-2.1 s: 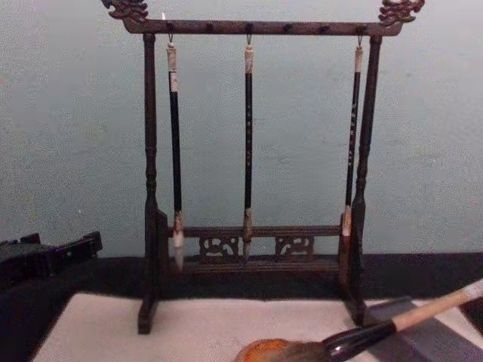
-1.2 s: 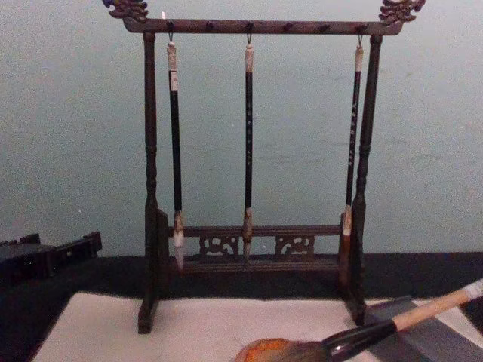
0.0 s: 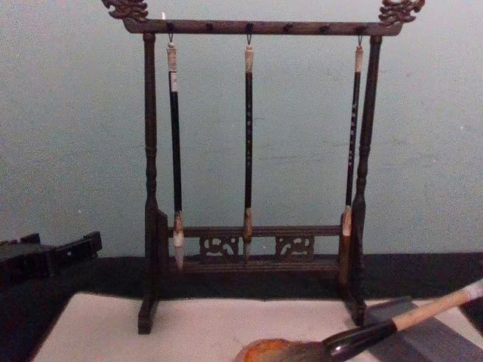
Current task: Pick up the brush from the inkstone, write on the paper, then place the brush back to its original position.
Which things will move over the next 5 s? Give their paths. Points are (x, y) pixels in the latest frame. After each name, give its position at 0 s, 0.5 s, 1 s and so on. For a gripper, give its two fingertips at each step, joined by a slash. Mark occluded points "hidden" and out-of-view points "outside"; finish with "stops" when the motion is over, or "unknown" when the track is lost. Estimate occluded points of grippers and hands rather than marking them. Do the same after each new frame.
large calligraphy brush with wooden handle: (362, 336) (362, 336) (362, 336) (361, 336) (356, 331) (344, 308) (346, 283) (349, 288) (346, 301) (323, 314) (299, 316)
right gripper: outside (481, 289)/(480, 278) (481, 286)/(480, 278) (481, 285)/(480, 278) (474, 271)/(473, 265) (459, 233)/(460, 227) (459, 190)/(460, 183) (444, 178)/(446, 172) (416, 175)/(418, 170) (376, 178)/(377, 173) (351, 174)/(352, 168)

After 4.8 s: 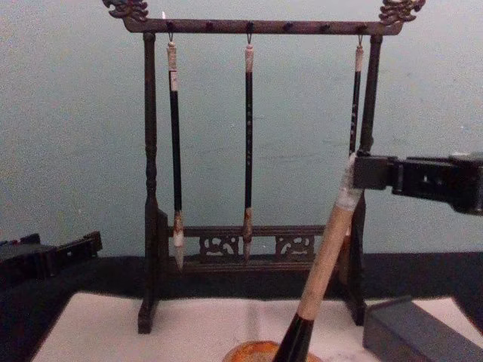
large calligraphy brush with wooden handle: (306, 315) (289, 317) (273, 320) (277, 337) (317, 335) (310, 327) (289, 319) (269, 311) (307, 320) (345, 328) (350, 315)
right gripper: (357, 172)/(358, 166) (342, 176)/(343, 170) (326, 181)/(328, 175) (342, 206)/(344, 200) (392, 207)/(394, 201) (387, 193)/(388, 187) (365, 178)/(367, 172) (344, 162)/(346, 156) (384, 176)/(386, 170) (425, 189)/(426, 183) (434, 175)/(436, 169)

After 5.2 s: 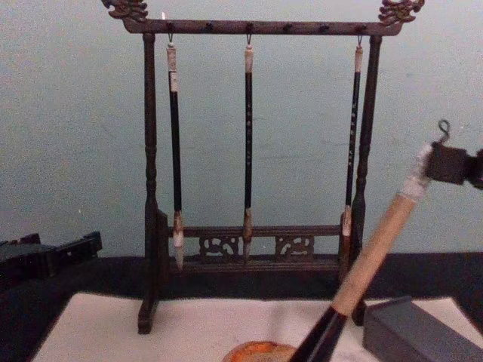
large calligraphy brush with wooden handle: (343, 304) (297, 318) (330, 315) (363, 313) (357, 267) (350, 249) (350, 252) (355, 269) (360, 286) (361, 301) (363, 310)
right gripper: (430, 162)/(432, 156) (374, 176)/(377, 170) (409, 177)/(411, 171) (444, 178)/(445, 172) (452, 131)/(454, 125) (457, 134)/(458, 128) (460, 152)/(461, 146) (462, 180)/(463, 174) (465, 208)/(465, 202) (464, 230)/(464, 224) (468, 249)/(468, 243)

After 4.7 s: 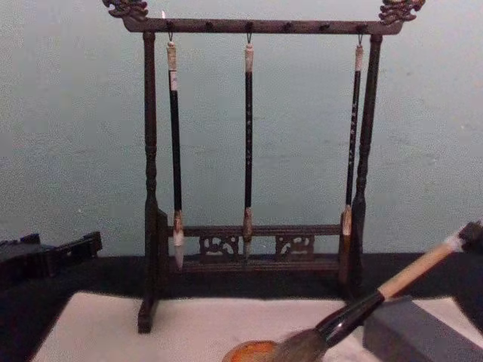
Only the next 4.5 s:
large calligraphy brush with wooden handle: (361, 306) (365, 313) (367, 318) stops
right gripper: (463, 238)/(463, 232) (471, 255)/(470, 249) (478, 269)/(476, 263) outside outside outside outside (475, 258)/(481, 247) (430, 271)/(470, 246) (419, 275)/(467, 245)

